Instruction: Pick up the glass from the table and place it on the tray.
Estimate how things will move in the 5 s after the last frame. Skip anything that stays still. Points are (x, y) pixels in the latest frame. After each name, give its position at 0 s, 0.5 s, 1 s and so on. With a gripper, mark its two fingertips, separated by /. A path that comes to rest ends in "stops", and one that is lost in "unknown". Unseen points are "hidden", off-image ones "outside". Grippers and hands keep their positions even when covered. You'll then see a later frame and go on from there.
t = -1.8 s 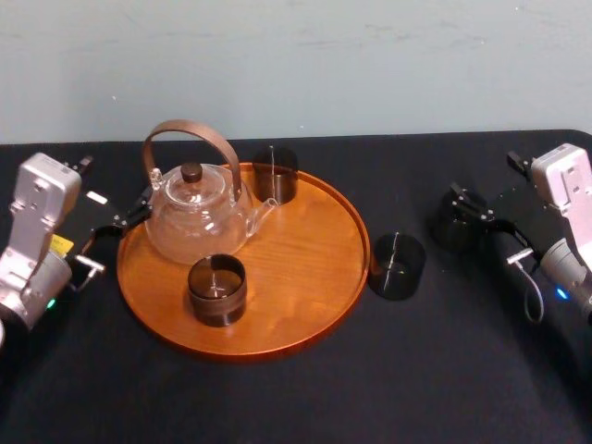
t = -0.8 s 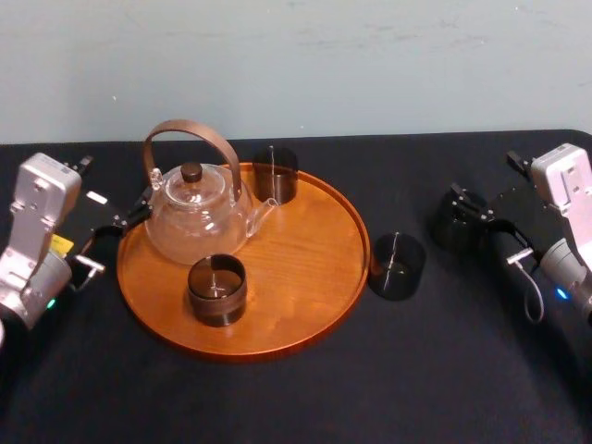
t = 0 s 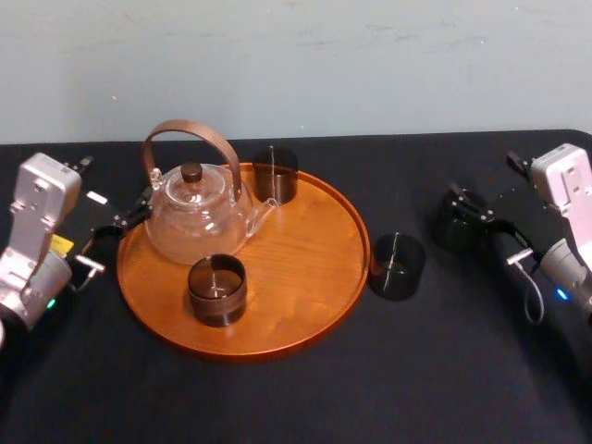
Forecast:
robot's right gripper: (456, 180)/(509, 153) (451, 205)/(503, 175) (431, 242)/(481, 207) (416, 264)/(464, 229) (410, 275)/(455, 242) (403, 282)/(447, 250) (393, 285)/(435, 253) (390, 283)/(432, 251) (387, 283)/(428, 251) (386, 283)/(427, 251) (381, 277)/(421, 246)

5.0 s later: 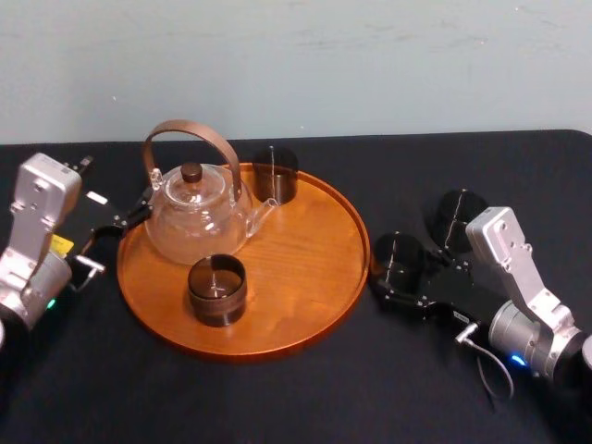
smoky dark glass cup: (397, 266) (397, 265) (398, 265) (398, 265) (399, 264) (397, 255) (383, 252) (352, 259) (324, 265) (303, 270) (294, 277)
robot's right gripper: (381, 277)/(421, 246) (375, 267)/(416, 236) (370, 266)/(410, 236) (372, 265)/(409, 237) (374, 264)/(410, 236) (376, 259)/(413, 228) (357, 253)/(394, 219) (325, 264)/(361, 226) (298, 270)/(333, 232) (273, 277)/(307, 238) (269, 284)/(302, 246)

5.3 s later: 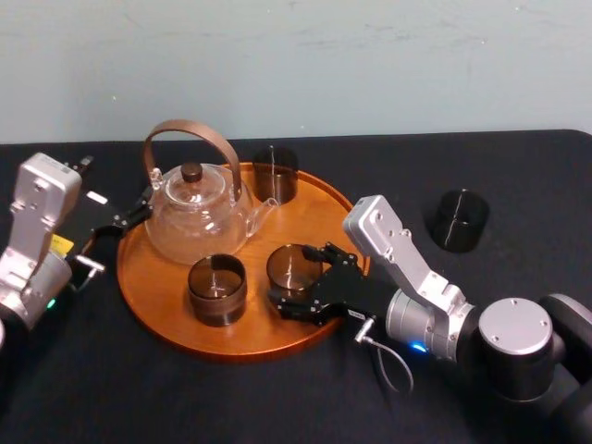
robot's right gripper: (269, 286)/(302, 248) (268, 291)/(300, 253) (268, 292)/(300, 253) (267, 293)/(302, 251) (281, 297)/(317, 256) (311, 288)/(348, 247) (357, 288)/(395, 247) (402, 270)/(443, 233) (439, 259)/(483, 230) (467, 245)/(513, 220) (466, 230)/(512, 206)

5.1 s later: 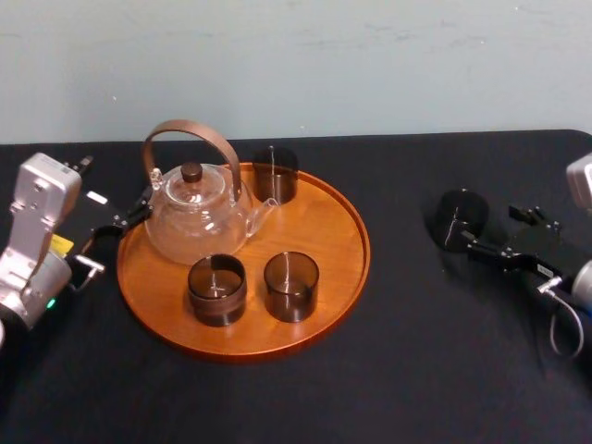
smoky dark glass cup: (460, 221) (460, 221) (460, 221) (459, 221) (458, 221) (456, 221) (455, 221) (454, 221) (452, 215) (441, 202) (419, 196)
robot's right gripper: (465, 229)/(511, 205) (456, 225)/(500, 203) (449, 223)/(492, 201) (442, 218)/(485, 196) (437, 216)/(479, 195) (432, 216)/(474, 194) (435, 215)/(473, 194) (435, 215)/(473, 195) (432, 211)/(469, 191) (421, 195)/(459, 171) (402, 193)/(439, 166)

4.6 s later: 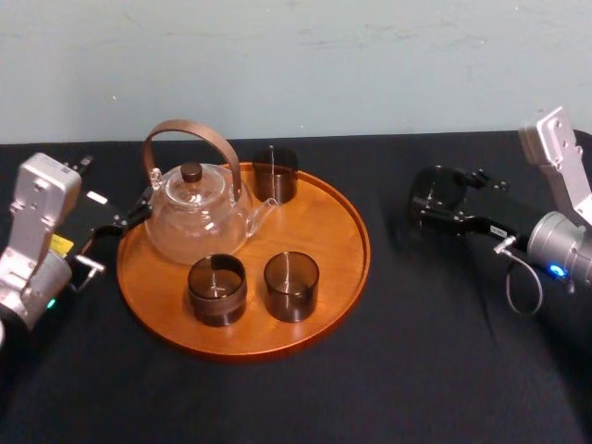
smoky dark glass cup: (438, 198) (413, 196) (387, 195) (361, 199) (341, 207) (332, 213) (327, 218) (328, 221) stops
robot's right gripper: (417, 194)/(455, 170) (395, 193)/(432, 165) (365, 192)/(401, 163) (340, 198)/(374, 167) (316, 206)/(349, 175) (309, 214)/(341, 182) (308, 219)/(339, 187) (307, 220)/(341, 185) (325, 227)/(360, 192) (373, 215)/(411, 183) (448, 174)/(495, 150)

